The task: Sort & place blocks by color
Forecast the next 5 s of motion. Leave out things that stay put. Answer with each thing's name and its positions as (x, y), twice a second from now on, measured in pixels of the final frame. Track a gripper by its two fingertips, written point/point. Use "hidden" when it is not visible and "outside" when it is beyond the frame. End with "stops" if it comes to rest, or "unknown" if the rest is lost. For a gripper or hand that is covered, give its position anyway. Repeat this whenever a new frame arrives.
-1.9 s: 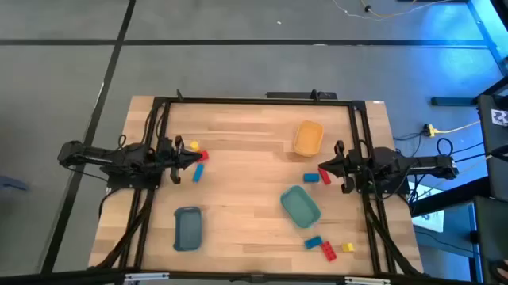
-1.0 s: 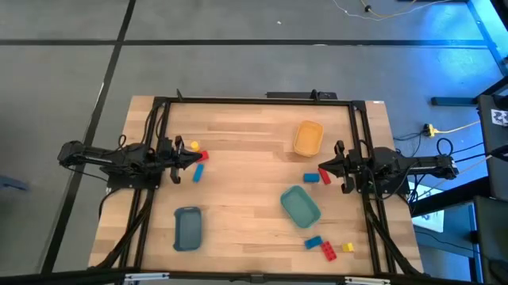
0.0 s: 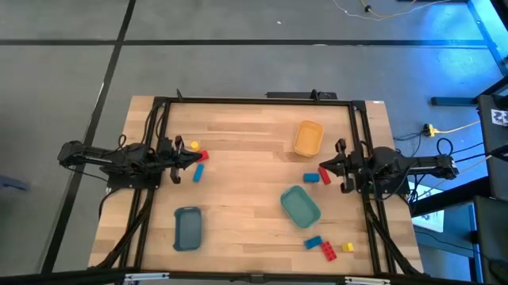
blue block: (311, 177) (311, 177) (311, 177) hidden hidden hidden hidden (303, 168) (294, 153) hidden hidden
robot's right gripper: (320, 164)/(320, 164) (349, 124)/(349, 123) (317, 149)/(321, 143) (319, 183)/(318, 171) (316, 184)/(315, 172) (311, 185)/(310, 174) (309, 184)/(308, 178) (302, 168)/(303, 163) (292, 147)/(294, 142) (305, 132)/(309, 128) (307, 139)/(311, 136)

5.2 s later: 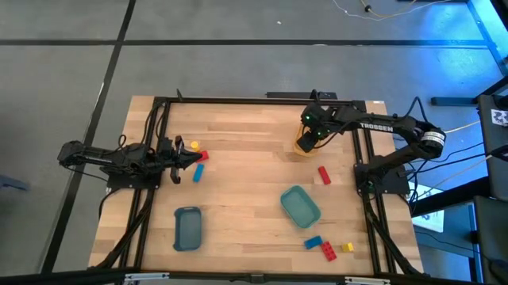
blue block: (198, 173) (198, 173) (198, 173) (198, 173) (198, 173) (198, 173) hidden hidden hidden (254, 160) hidden
robot's left gripper: (202, 156)/(202, 156) (202, 156)/(202, 156) (202, 156)/(202, 156) (201, 154)/(201, 154) (194, 131)/(194, 132) (198, 149)/(204, 153) (196, 170)/(204, 174) (195, 174)/(203, 179) (215, 170)/(217, 173) (254, 157)/(254, 162) (268, 165)/(268, 170)
robot's right gripper: (307, 139)/(311, 136) (306, 142)/(316, 133) (298, 150)/(305, 140) (303, 142)/(299, 131) (303, 142)/(299, 131) (301, 144)/(297, 132) (298, 147)/(296, 135) (298, 147)/(296, 135) (297, 147)/(295, 137) (276, 160)/(281, 161) (267, 164)/(273, 166)

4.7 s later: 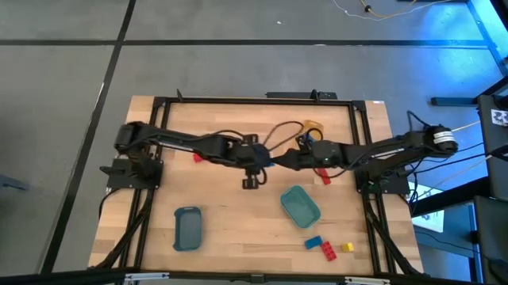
blue block: (268, 164) hidden hidden (308, 142) hidden hidden hidden (305, 145) stops
robot's left gripper: (264, 163)/(264, 168) (268, 163)/(268, 168) (268, 160)/(268, 168) (245, 123)/(251, 137) (230, 118)/(234, 130) stops
robot's right gripper: (269, 160)/(275, 162) (268, 165)/(272, 167) (271, 165)/(272, 165) (310, 142)/(312, 142) (312, 138)/(314, 137) (303, 143)/(306, 143) (303, 145)/(307, 144) (311, 137)/(315, 134) (309, 153)/(309, 151) (304, 196)/(299, 187) (316, 223)/(309, 206)

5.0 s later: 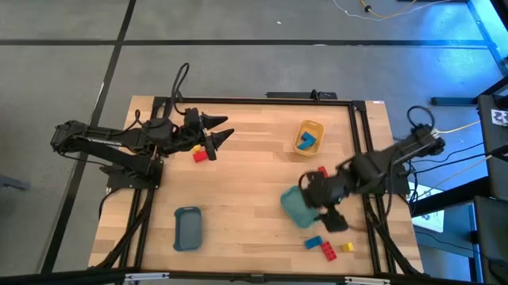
robot's left gripper: (228, 118)/(234, 129) (235, 139)/(235, 152) (235, 134)/(236, 147) stops
robot's right gripper: (316, 223)/(309, 206) (309, 240)/(309, 223) (307, 243)/(307, 227) (307, 250)/(306, 233) (306, 250)/(305, 233) (306, 250)/(306, 233) (306, 250)/(306, 233) (306, 250)/(305, 234) (308, 257)/(306, 240) (314, 265)/(312, 247) (314, 265)/(312, 247)

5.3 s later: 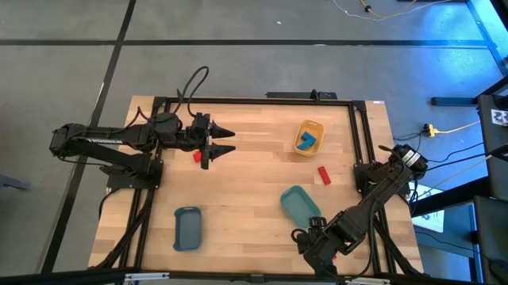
blue block: hidden hidden hidden hidden hidden hidden hidden hidden hidden (283, 212) (288, 198)
robot's left gripper: (235, 134)/(236, 147) (235, 136)/(235, 148) (235, 136)/(235, 148) (235, 136)/(235, 148) (235, 136)/(235, 148) (235, 136)/(235, 148) (235, 136)/(235, 148) (235, 136)/(235, 148) (235, 136)/(235, 149) (233, 137)/(231, 150) (214, 130)/(211, 142)
robot's right gripper: (314, 265)/(312, 247) (313, 262)/(312, 245) (308, 258)/(307, 242) (306, 254)/(305, 238) (308, 256)/(314, 241) (310, 248)/(323, 241) (309, 248)/(322, 242) (313, 248)/(321, 243) (310, 247)/(314, 242) (286, 222)/(289, 216) (268, 192)/(271, 186)

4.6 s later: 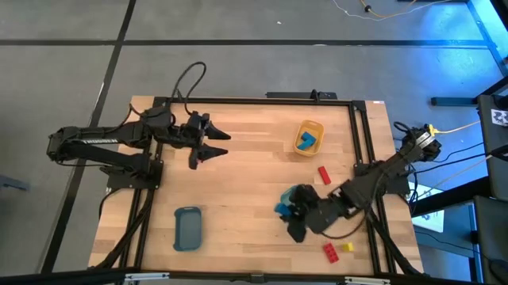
blue block: (283, 212) (290, 194) (296, 176) (300, 160) (300, 148) (300, 141) hidden hidden hidden (302, 141) (302, 141)
robot's left gripper: (230, 138)/(227, 150) (213, 129)/(210, 142) (226, 127)/(226, 139) (238, 122)/(241, 133) (238, 122)/(241, 134) (227, 121)/(230, 134) (227, 124)/(229, 135) (227, 124)/(229, 134) (227, 126)/(230, 137) stops
robot's right gripper: (280, 216)/(283, 210) (271, 186)/(274, 180) (297, 173)/(298, 167) (297, 167)/(297, 162) (296, 148)/(298, 144) (299, 139)/(303, 136) (306, 137)/(311, 136) (301, 141)/(315, 137) (294, 144)/(301, 135) (292, 147)/(292, 135) (292, 150)/(291, 136)

